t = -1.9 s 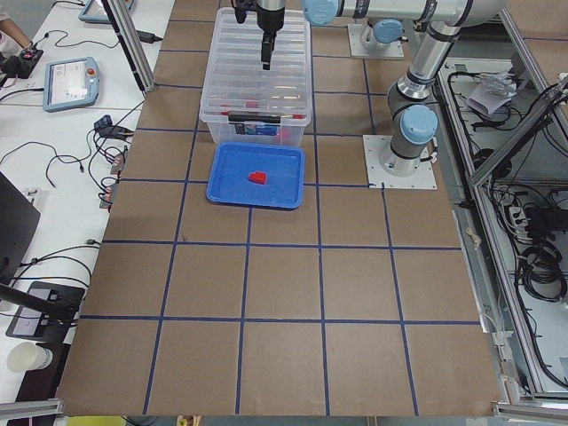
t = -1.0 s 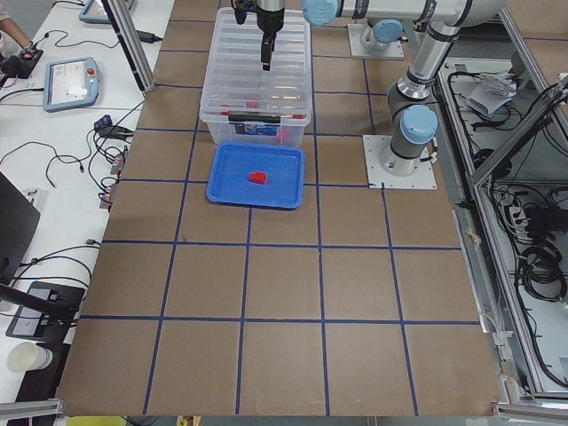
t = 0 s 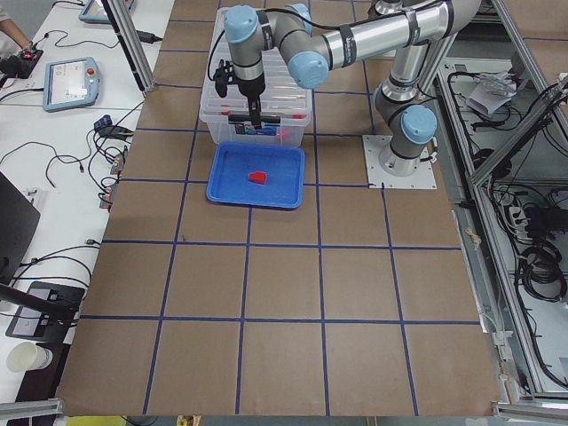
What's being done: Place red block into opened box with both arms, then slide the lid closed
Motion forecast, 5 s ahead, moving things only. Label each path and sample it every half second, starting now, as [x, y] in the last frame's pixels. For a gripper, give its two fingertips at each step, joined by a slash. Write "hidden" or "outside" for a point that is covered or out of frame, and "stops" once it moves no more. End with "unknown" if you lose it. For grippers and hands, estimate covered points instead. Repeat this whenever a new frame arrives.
red block: [257, 178] [257, 178] [257, 178] [257, 178] [257, 178] [257, 178] [254, 151] [252, 125] [249, 99] [255, 104] [262, 111]
clear ribbed plastic lid: [258, 61] [258, 61] [259, 58] [259, 55] [260, 48] [260, 41] [261, 36] [261, 32] [262, 28] stops
robot's left gripper: [258, 128]/[257, 106] [252, 157]/[253, 135] [254, 182]/[255, 160] [260, 186]/[261, 165] [261, 186]/[263, 167] [262, 184]/[263, 172] [257, 179]/[258, 172] [248, 151]/[249, 143] [253, 105]/[253, 98] [265, 103]/[265, 97] [269, 117]/[268, 111]
robot's right gripper: [264, 1]/outside [261, 13]/[265, 1] [261, 16]/[265, 5] [261, 13]/[265, 3] [261, 8]/outside [260, 2]/outside outside outside outside outside outside

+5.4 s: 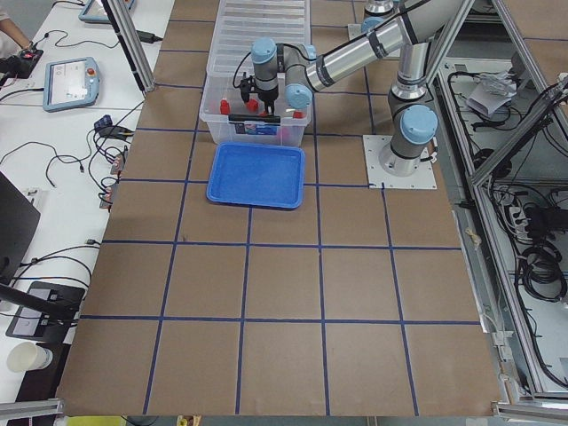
robot's left gripper: [271, 122]/[271, 115] [273, 125]/[272, 119] [271, 127]/[270, 119] [262, 117]/[261, 100] [257, 91]/[256, 72] [263, 63]/[264, 45] [271, 69]/[274, 51] [270, 74]/[274, 56] [267, 78]/[270, 60] stops

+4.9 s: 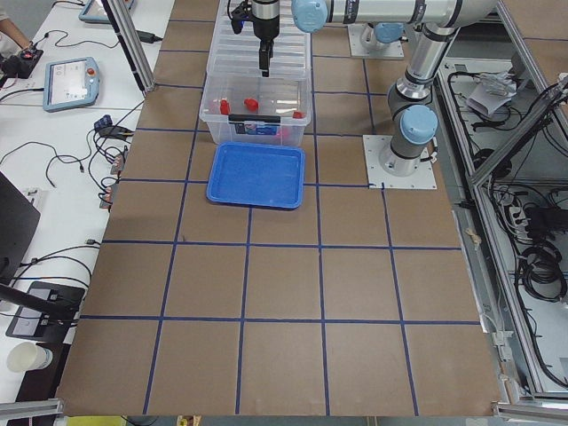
clear ribbed plastic lid: [262, 28] [262, 28] [262, 28] [262, 28] [262, 28] [262, 28] [262, 28] [262, 28] [261, 35] [261, 41] [260, 47]
robot's right gripper: outside outside outside outside outside outside outside outside outside outside [264, 8]/outside

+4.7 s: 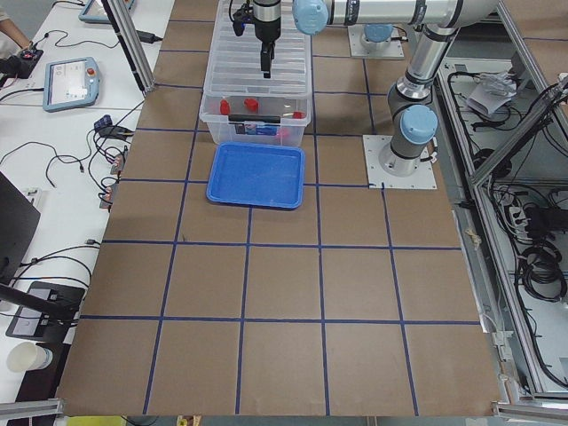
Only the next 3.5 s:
clear ribbed plastic lid: [261, 44] [260, 50] [259, 55] [258, 61] stops
robot's right gripper: [265, 4]/outside [264, 10]/outside [264, 13]/[267, 1] [264, 15]/[267, 3] [264, 14]/[267, 3] outside outside outside

